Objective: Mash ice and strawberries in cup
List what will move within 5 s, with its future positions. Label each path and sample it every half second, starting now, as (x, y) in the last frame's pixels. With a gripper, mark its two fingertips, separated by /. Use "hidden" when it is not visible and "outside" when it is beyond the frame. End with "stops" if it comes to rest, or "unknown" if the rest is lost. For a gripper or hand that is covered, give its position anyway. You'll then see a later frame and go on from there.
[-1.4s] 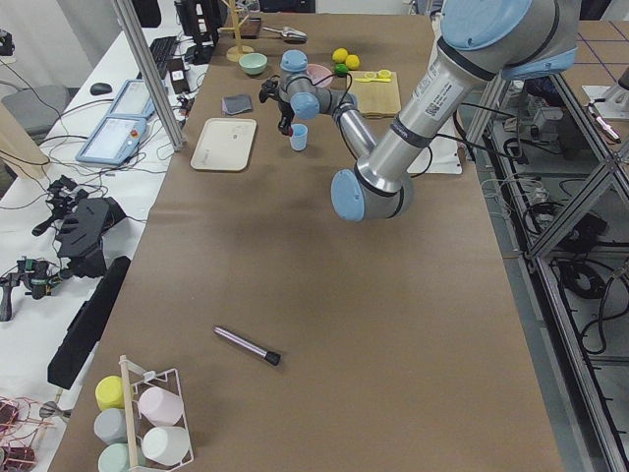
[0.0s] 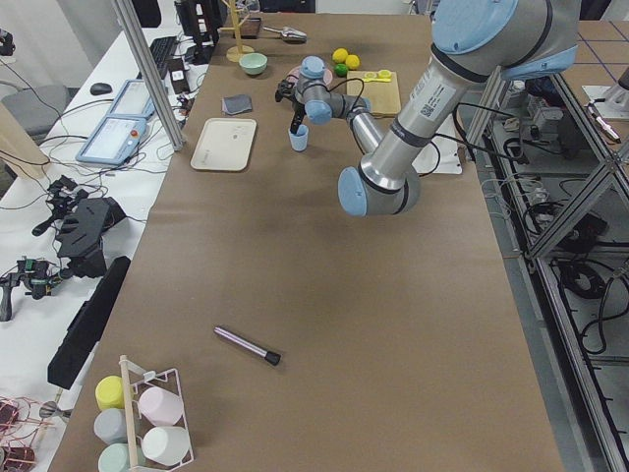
steel muddler with black tip: (248, 345) (248, 345) (248, 345) (248, 345) (248, 345) (248, 345) (248, 345) (248, 345) (248, 345) (231, 326) (214, 306)
robot's left gripper: (294, 133)/(298, 123) (284, 157)/(291, 140) (259, 215)/(267, 195) (223, 301)/(237, 277) (219, 333)/(233, 305) (223, 341)/(236, 313) (227, 345)/(241, 318) (227, 349)/(243, 324) (228, 349)/(239, 330) (230, 344)/(235, 336) (200, 307)/(205, 300)

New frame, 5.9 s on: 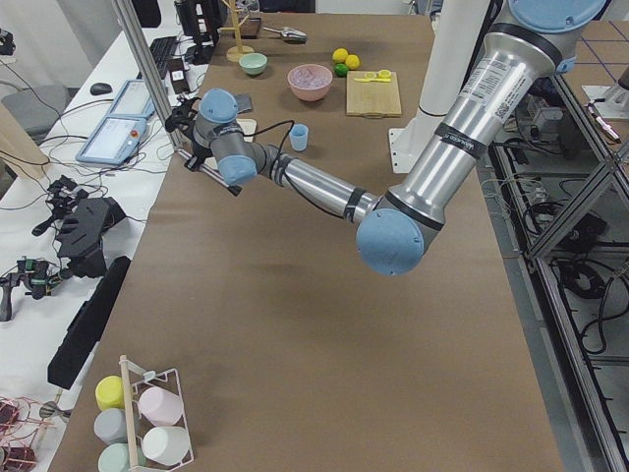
steel muddler with black tip: (208, 171) (233, 145) (258, 118) (280, 96) (289, 97) (290, 100) (288, 104) (289, 111) (288, 108) stops
robot's left gripper: (193, 175)/(198, 169) (211, 117)/(216, 111) (244, 91)/(249, 86) (277, 95)/(283, 90) (289, 92)/(295, 88) (282, 92)/(288, 88) (281, 97)/(287, 94) (283, 105)/(289, 101) (281, 102)/(286, 99) (277, 93)/(283, 89) (281, 102)/(287, 98)

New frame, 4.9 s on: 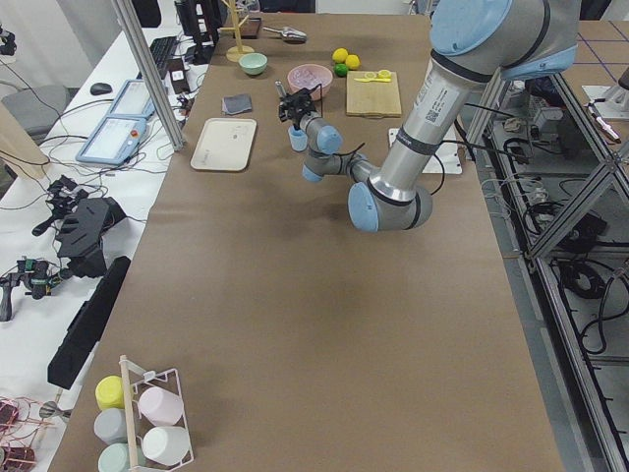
steel muddler with black tip: (288, 105) (285, 101) (282, 97) (272, 118) (269, 177) (274, 258) (285, 329) (302, 352) (299, 348) stops
robot's left gripper: (281, 99)/(287, 95) (281, 103)/(287, 99) (275, 92)/(281, 87) (263, 118)/(267, 112) (242, 161)/(245, 154) (247, 268)/(249, 260) (281, 351)/(282, 342) (286, 355)/(287, 346) (273, 347)/(277, 323) (241, 323)/(250, 294) (205, 308)/(217, 277)

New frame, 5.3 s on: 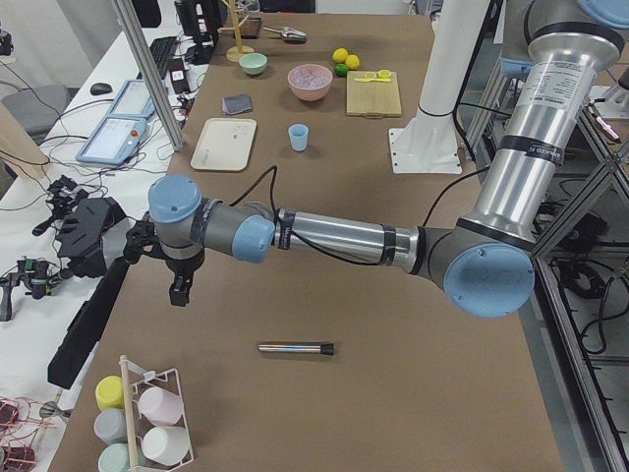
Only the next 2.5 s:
robot's left gripper: (187, 302)/(198, 268) (181, 315)/(195, 277) (204, 339)/(218, 301) (219, 352)/(232, 315) (213, 345)/(224, 310) (212, 340)/(224, 306)

